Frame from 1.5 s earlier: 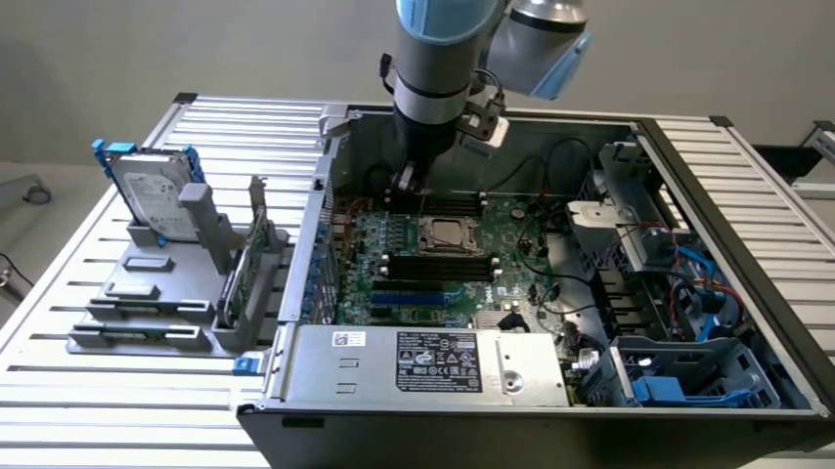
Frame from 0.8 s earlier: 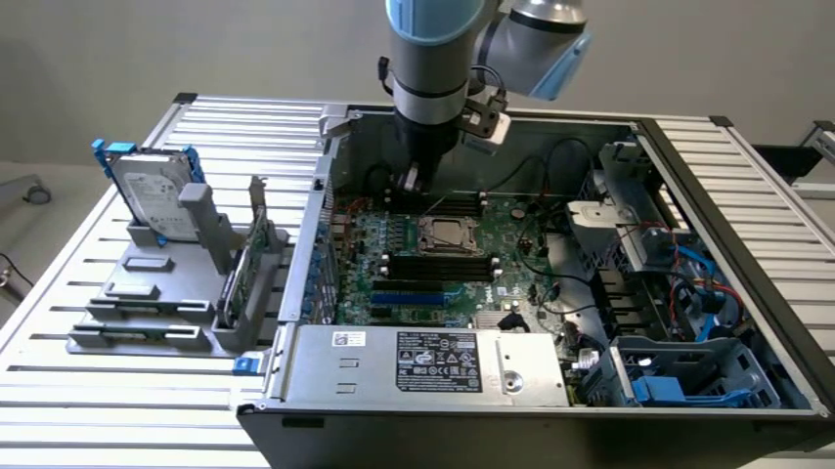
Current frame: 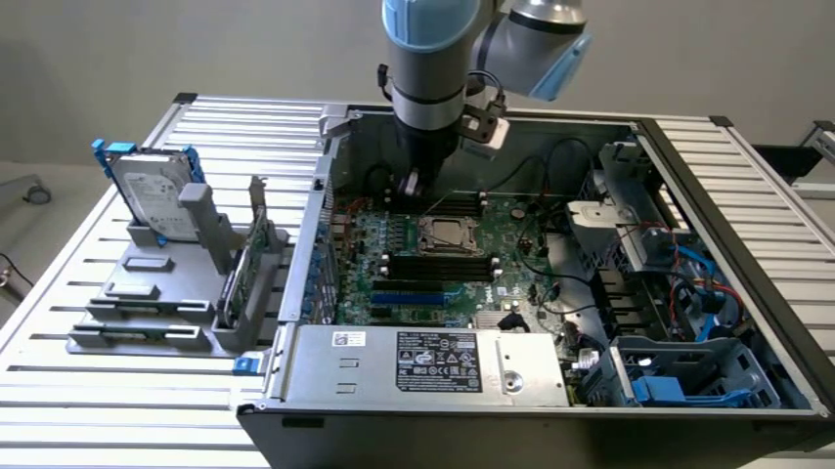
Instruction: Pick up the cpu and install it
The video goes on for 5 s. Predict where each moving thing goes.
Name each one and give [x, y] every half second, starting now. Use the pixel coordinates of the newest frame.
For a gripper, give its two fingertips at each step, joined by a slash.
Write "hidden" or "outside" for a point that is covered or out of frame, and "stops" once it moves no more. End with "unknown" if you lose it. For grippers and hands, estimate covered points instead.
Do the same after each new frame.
gripper: [427, 192]/[427, 192] [428, 196]/[428, 196] [428, 201]/[428, 201] [426, 203]/[426, 203] stops

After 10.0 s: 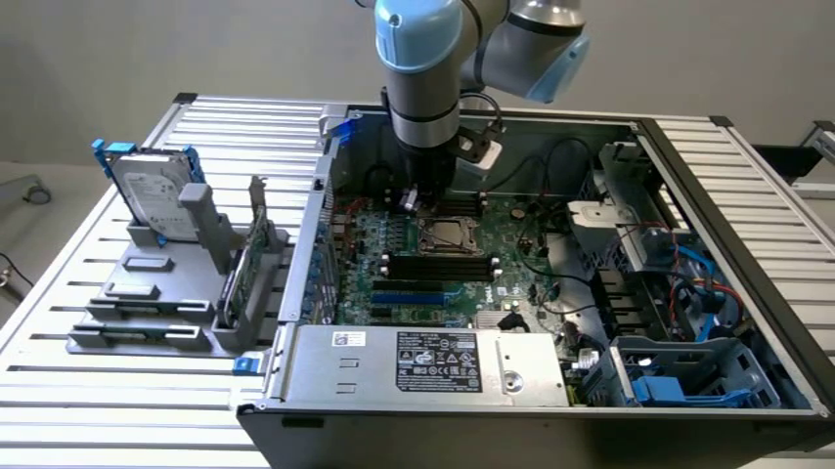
gripper: [435, 214]/[435, 213] [436, 214]/[437, 214] [437, 214]/[438, 214] [438, 214]/[438, 213] [440, 213]/[440, 213] [442, 213]/[442, 213] [444, 214]/[445, 213] [447, 214]/[447, 214] stops

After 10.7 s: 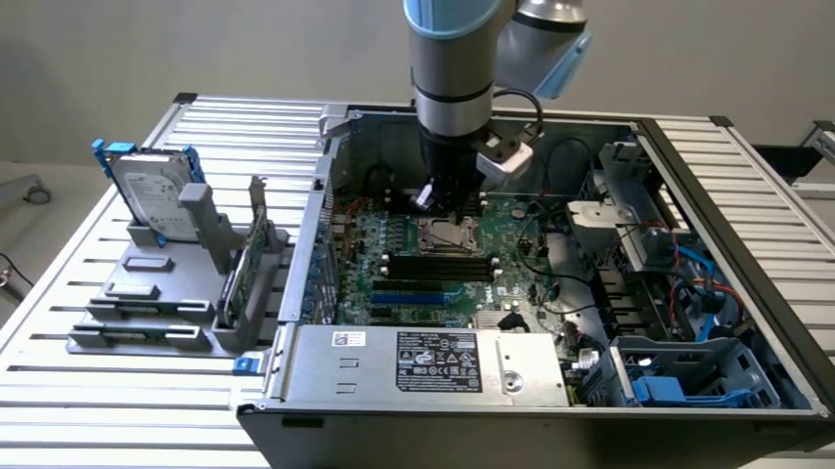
gripper: [456, 221]/[456, 220] [455, 226]/[456, 225] [455, 229]/[455, 228] [455, 231]/[455, 231] [447, 233]/[447, 233] [436, 234]/[436, 234] [430, 234]/[430, 234] [428, 234]/[428, 234] [426, 235]/[426, 235] [423, 237]/[423, 237] [420, 240]/[420, 239]

